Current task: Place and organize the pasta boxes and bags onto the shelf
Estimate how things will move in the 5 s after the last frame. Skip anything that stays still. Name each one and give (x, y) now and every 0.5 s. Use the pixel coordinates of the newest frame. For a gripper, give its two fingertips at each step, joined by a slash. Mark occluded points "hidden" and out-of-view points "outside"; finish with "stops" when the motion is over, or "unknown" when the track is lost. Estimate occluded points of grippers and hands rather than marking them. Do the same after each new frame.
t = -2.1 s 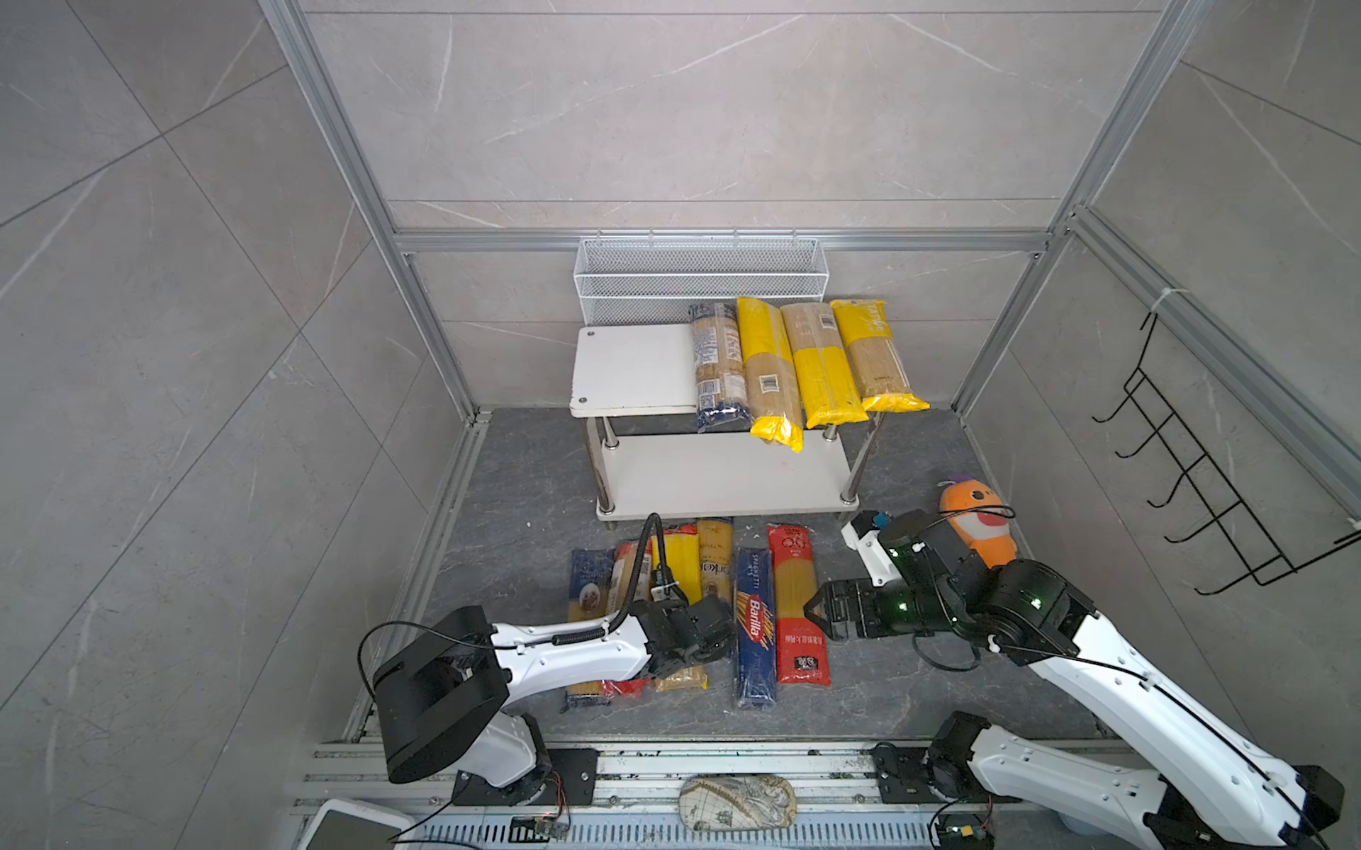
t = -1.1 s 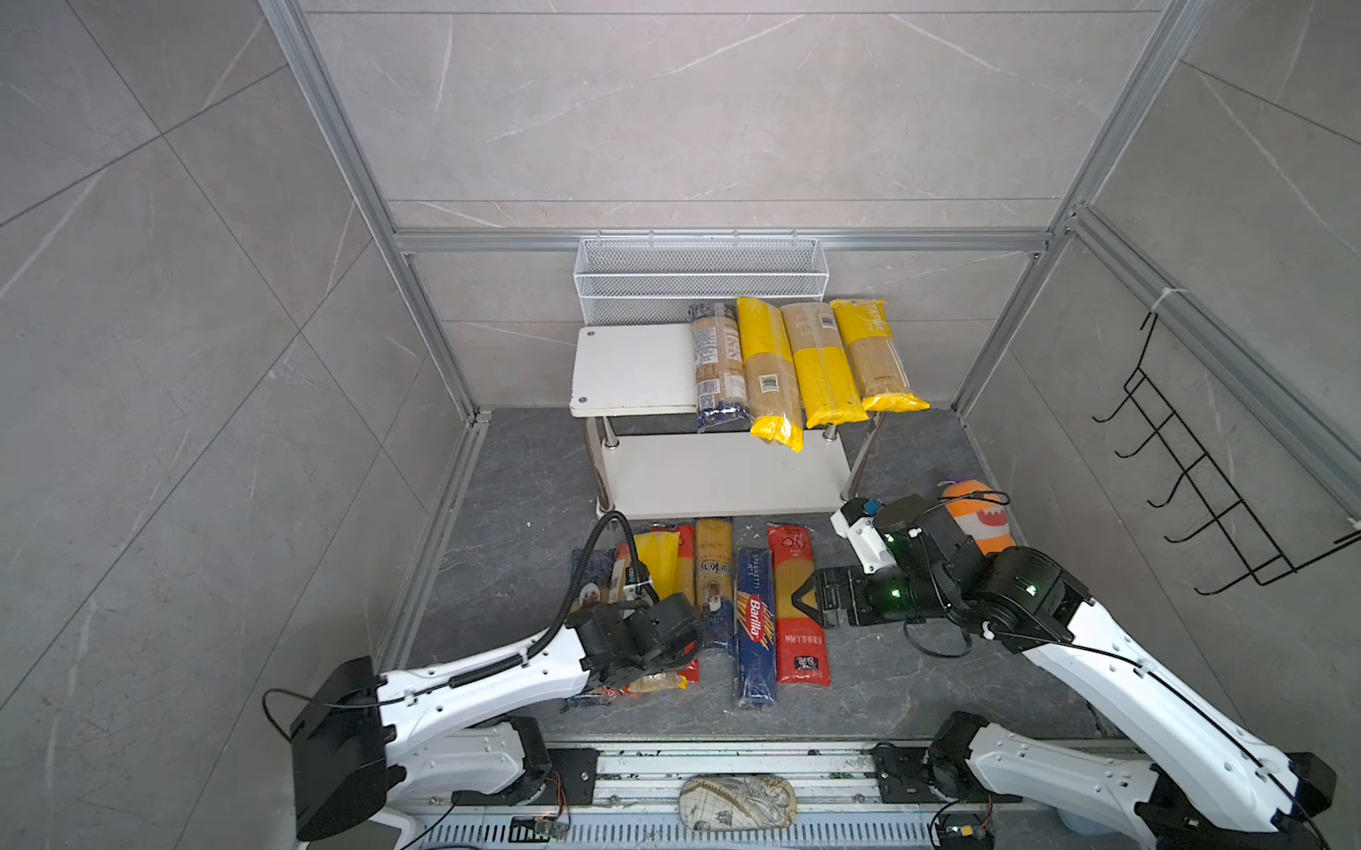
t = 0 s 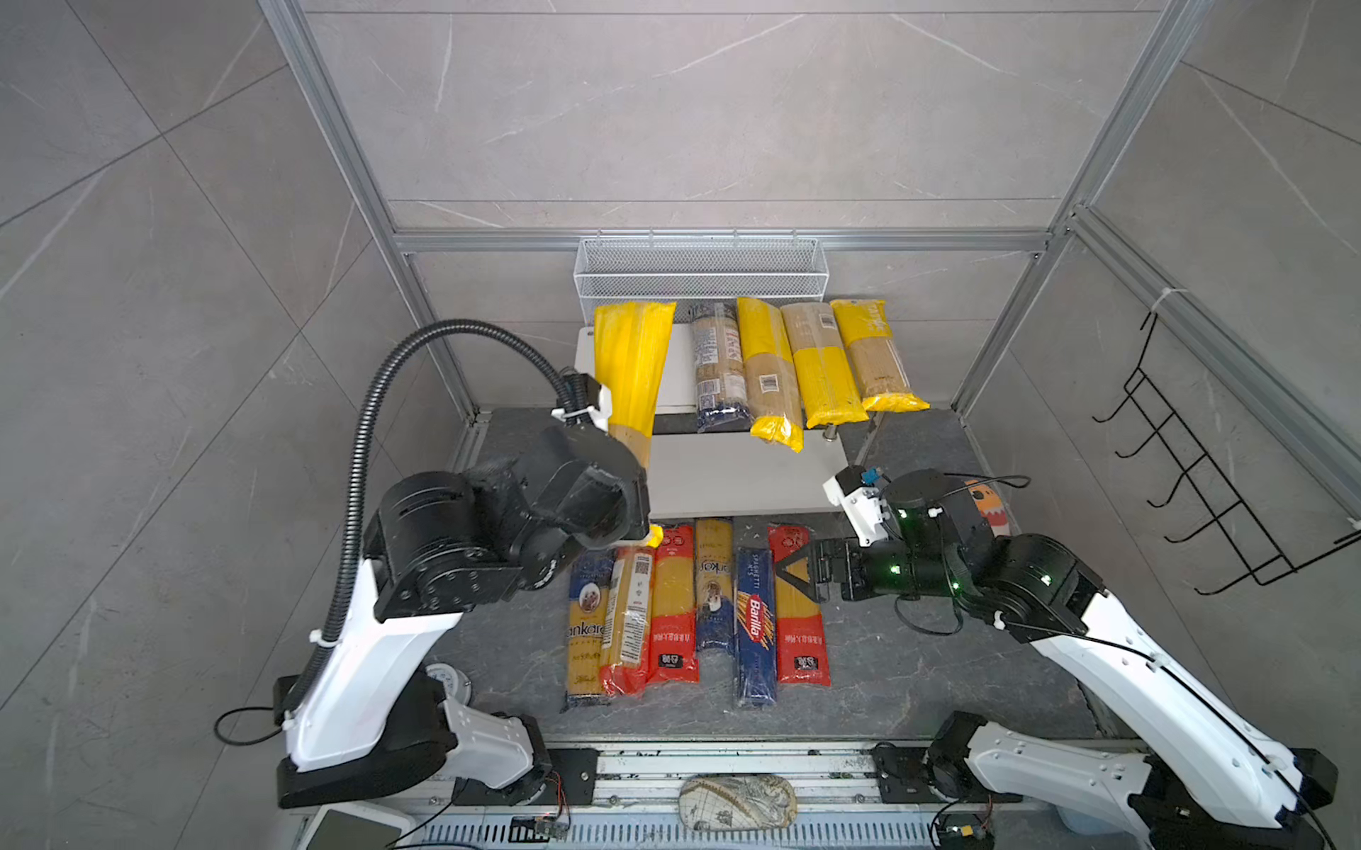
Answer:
yellow spaghetti bag: (629, 421) (625, 361) (646, 348) (659, 355) stops
robot's left gripper: (618, 477)/(642, 477) (619, 408)/(641, 406) (645, 387)/(663, 383) (651, 378)/(684, 367) (648, 372)/(690, 358) (585, 458)/(636, 440) (570, 596)/(616, 571) (597, 637)/(646, 615) (603, 645)/(651, 624) (619, 639)/(658, 622) (622, 647)/(648, 637)
robot's right gripper: (777, 569)/(822, 563) (765, 538)/(813, 529) (775, 515)/(829, 505) (784, 505)/(841, 497) (780, 503)/(838, 496) (761, 508)/(815, 500) (743, 531)/(794, 527) (742, 545)/(792, 543) (748, 555)/(799, 553) stops

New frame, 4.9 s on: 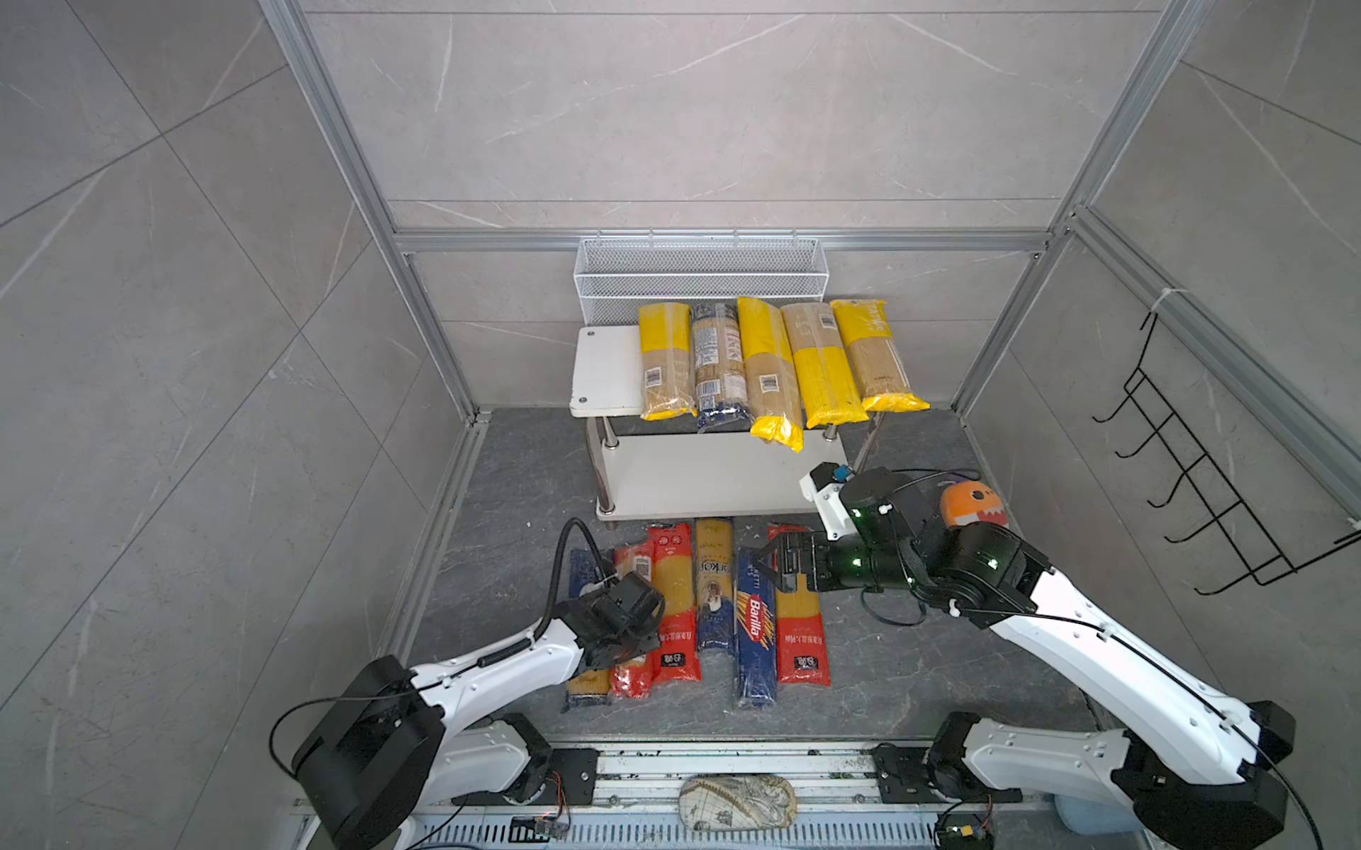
red and clear spaghetti bag with white label: (632, 620) (612, 631) (628, 639) (642, 639) (644, 644) (617, 635) (579, 577) (592, 496) (605, 415) (613, 371) (617, 357)
robot's left gripper: (627, 642)/(652, 631) (604, 633)/(631, 622) (628, 638)/(634, 635) (627, 655)/(658, 644) (658, 639)/(667, 636) (611, 658)/(622, 654) (565, 588)/(580, 585) (593, 439)/(608, 437) (599, 403)/(611, 400) (606, 375)/(617, 372) (600, 354)/(626, 343)
robot's right gripper: (754, 561)/(805, 558) (742, 555)/(792, 552) (747, 564)/(797, 560) (754, 567)/(804, 561) (755, 566)/(805, 561) (749, 567)/(798, 562) (735, 550)/(783, 544) (753, 506)/(802, 493) (774, 450)/(828, 443) (777, 431)/(828, 431) (785, 402)/(834, 406)

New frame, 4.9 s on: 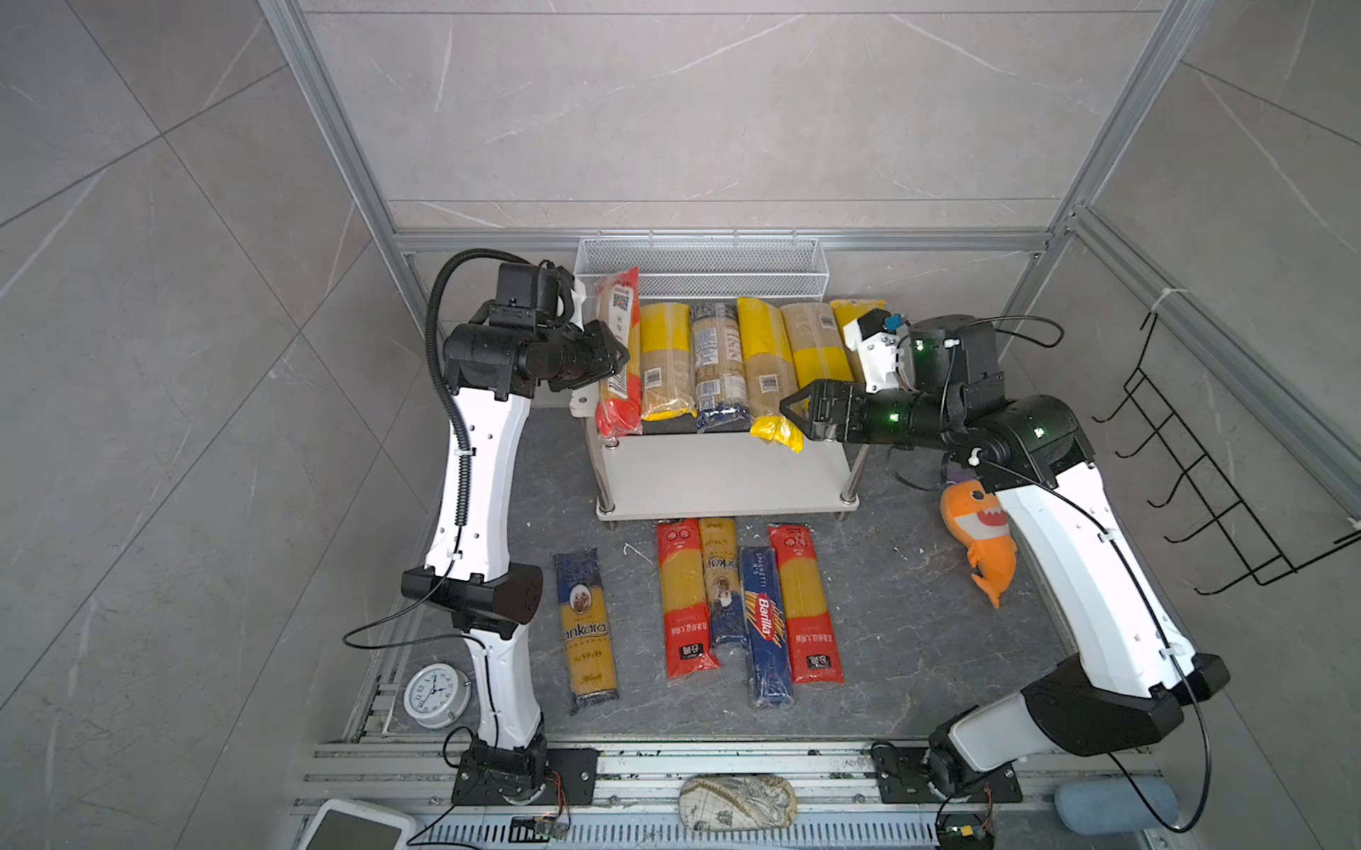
robot's left gripper: (608, 362)/(628, 354) (584, 348)/(618, 332) (567, 383)/(607, 366) (543, 493)/(589, 478) (543, 619)/(585, 598) (554, 643)/(592, 617) (559, 638)/(596, 611) (593, 620)/(631, 600) (605, 607)/(643, 589) stops
robot's right gripper: (782, 407)/(832, 410) (787, 399)/(835, 404) (806, 400)/(857, 405) (840, 504)/(893, 504) (835, 591)/(883, 596) (819, 609)/(865, 618) (798, 602)/(843, 611) (766, 653)/(807, 651) (752, 673)/(791, 670) (755, 672)/(777, 671) (763, 672)/(783, 673)

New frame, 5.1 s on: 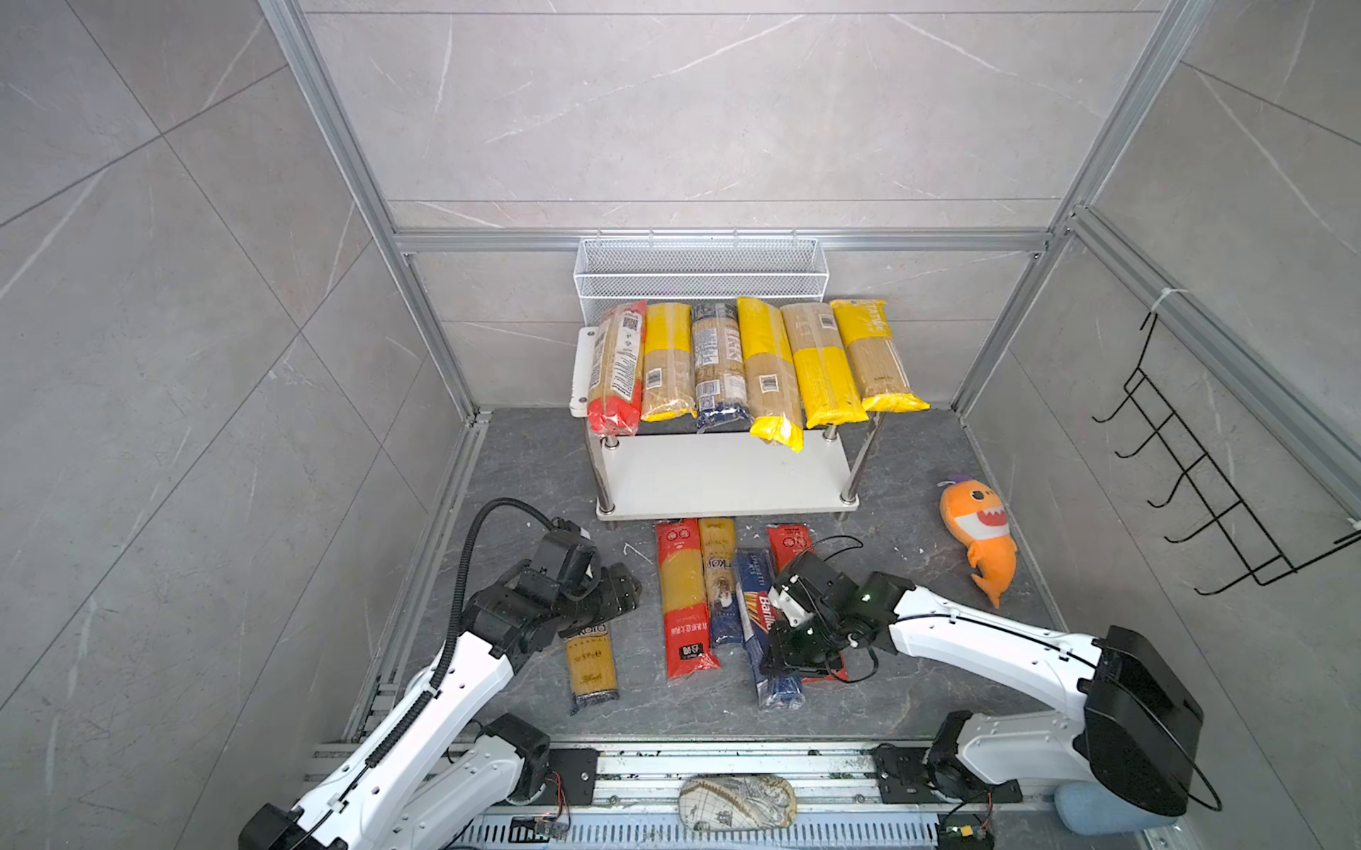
blue Barilla spaghetti pack: (768, 627) (747, 613) (727, 572) (691, 505) (660, 461) (636, 455) stops
robot's left gripper: (600, 605)/(640, 587) (602, 600)/(643, 582) (598, 586)/(639, 568) (587, 567)/(633, 551) (583, 546)/(629, 531) (575, 548)/(621, 530) (577, 567)/(622, 549) (566, 622)/(609, 597) (556, 664)/(602, 632) (570, 677)/(618, 649) (596, 658)/(609, 651)
robot's right gripper: (761, 670)/(780, 671) (745, 655)/(760, 658) (721, 602)/(733, 609) (684, 533)/(692, 541) (654, 493)/(660, 501) (636, 482)/(650, 496) (651, 503)/(668, 517) (680, 577)/(703, 586) (722, 619)/(749, 616) (749, 625)/(777, 620) (755, 633)/(784, 626)

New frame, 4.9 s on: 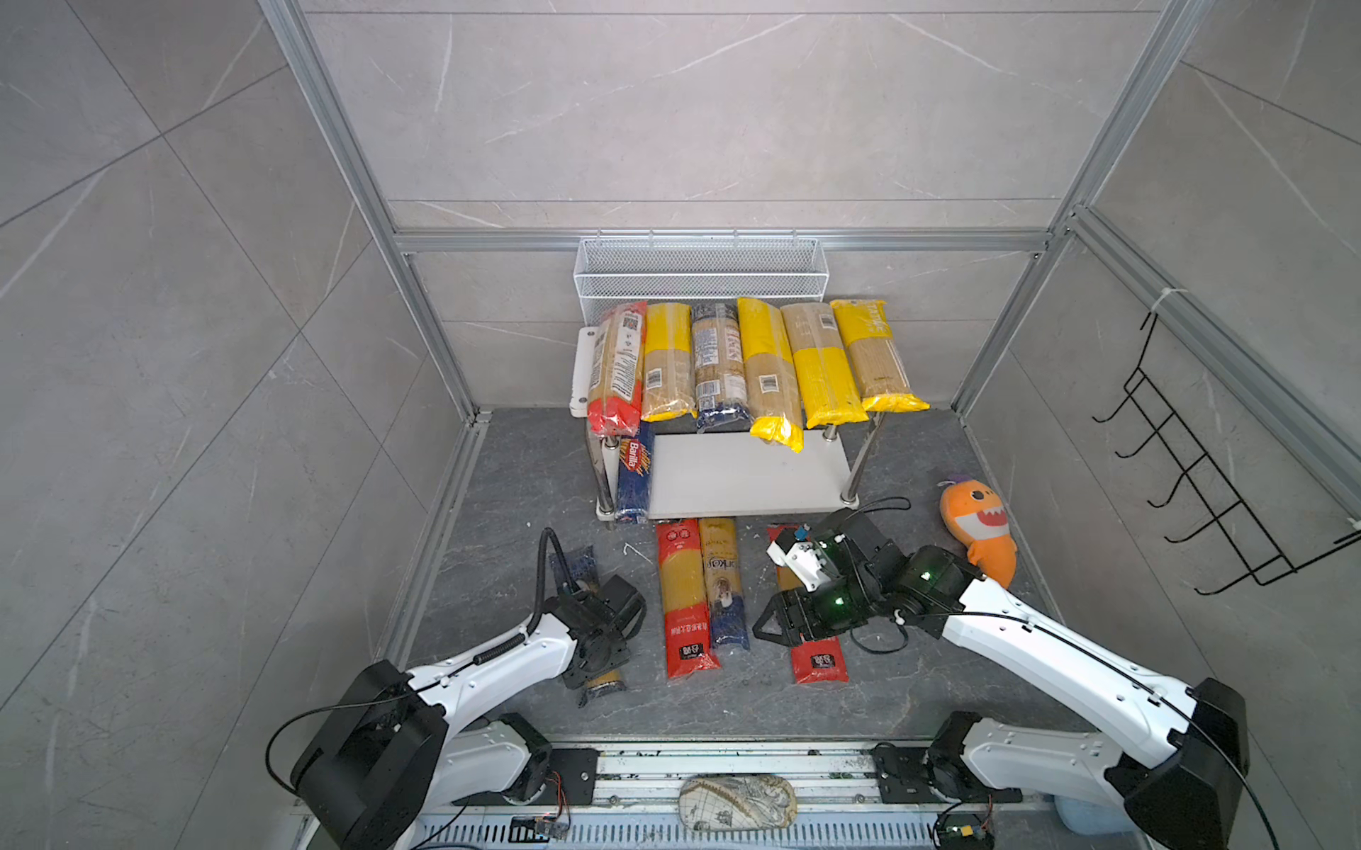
navy and yellow spaghetti bag: (589, 625) (605, 618) (625, 614) (650, 591) (699, 534) (687, 487) (685, 464) stops
robot's left gripper: (584, 671)/(612, 656) (602, 665)/(618, 656) (615, 663)/(634, 657) (642, 631)/(661, 629) (685, 573)/(703, 573) (679, 531)/(696, 531) (676, 506)/(692, 505) (671, 489)/(686, 487) (664, 483)/(700, 478) (670, 505)/(709, 502) (667, 534)/(710, 533)
robot's right gripper: (755, 633)/(784, 626) (759, 614)/(786, 612) (754, 603)/(779, 603) (762, 591)/(786, 593) (779, 580)/(803, 585) (791, 550)/(815, 559) (791, 525)/(814, 537) (791, 518)/(814, 531) (793, 522)/(818, 534) (812, 554)/(841, 564) (810, 609)/(851, 617)

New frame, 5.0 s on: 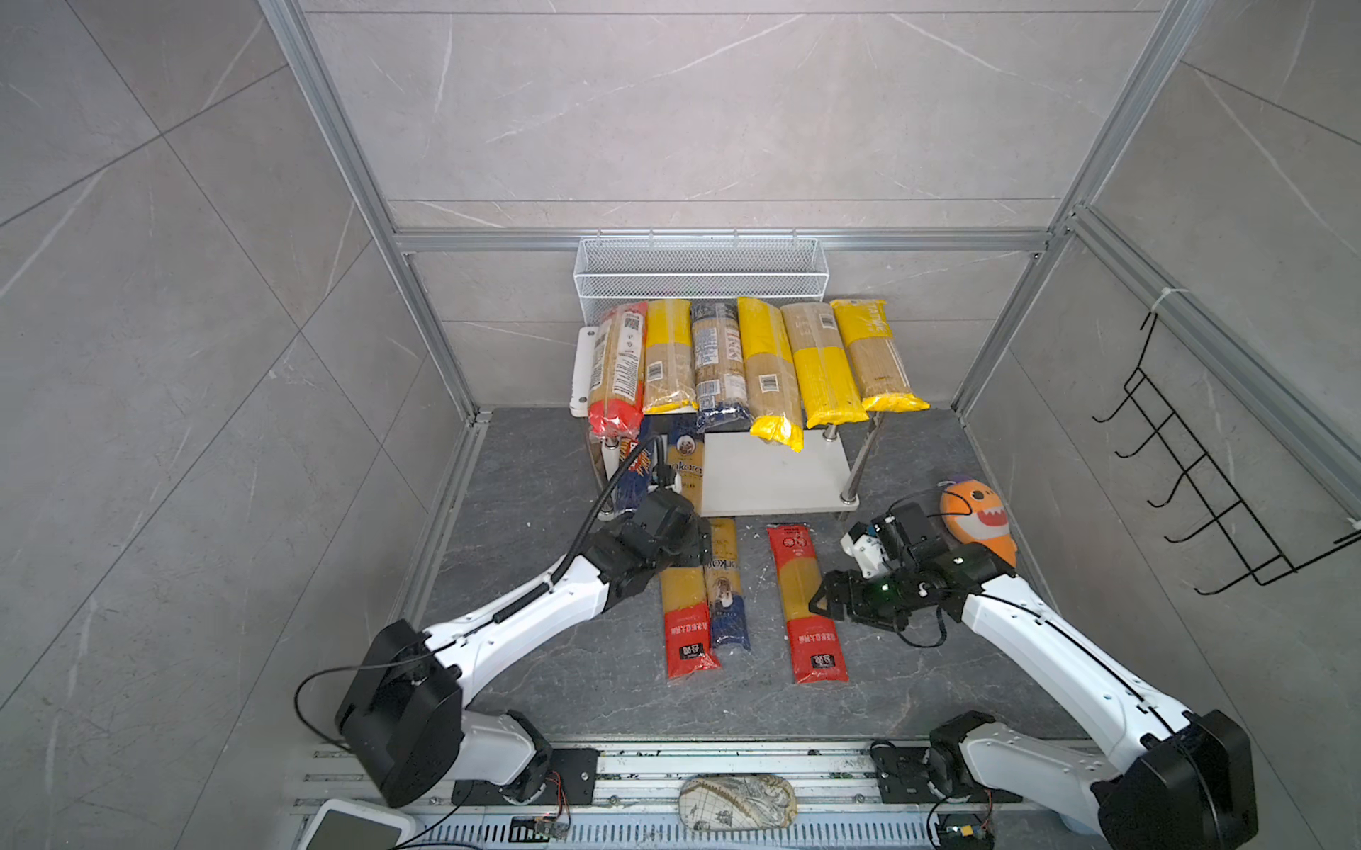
red spaghetti bag: (806, 603) (806, 603) (806, 602) (808, 596) (789, 606) (765, 576) (762, 522) (733, 476) (721, 457) stops
robot's left gripper: (667, 534)/(710, 533) (597, 586)/(656, 580) (560, 606)/(620, 597) (552, 609)/(612, 599) (566, 595)/(626, 587) (567, 589)/(628, 581) (576, 576)/(639, 571) (567, 562)/(630, 553) (554, 554)/(614, 538) (574, 541)/(631, 527) (588, 552)/(642, 539)
robot's right gripper: (810, 609)/(851, 617) (801, 646)/(849, 652) (790, 652)/(839, 655) (801, 649)/(820, 652) (786, 654)/(802, 657) (766, 625)/(778, 629) (759, 560)/(769, 567) (728, 514)/(737, 520) (711, 482)/(731, 496) (721, 496)/(747, 511) (735, 545)/(767, 554)

